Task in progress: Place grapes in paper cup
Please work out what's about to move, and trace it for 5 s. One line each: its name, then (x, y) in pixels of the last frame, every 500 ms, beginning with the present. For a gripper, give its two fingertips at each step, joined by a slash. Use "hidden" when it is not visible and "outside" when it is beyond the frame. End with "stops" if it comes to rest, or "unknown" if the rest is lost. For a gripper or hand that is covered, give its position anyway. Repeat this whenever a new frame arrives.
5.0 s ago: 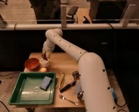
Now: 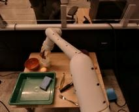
white paper cup: (45, 62) (45, 62) (45, 62) (46, 62) (46, 60) (46, 58) stops
robot's right gripper: (44, 57)/(40, 53) (44, 57)/(41, 53) (45, 58)/(40, 52) (46, 59)/(40, 51) (47, 59)/(39, 50) stops

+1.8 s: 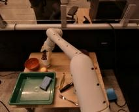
white paper cup: (46, 62) (46, 58) stops

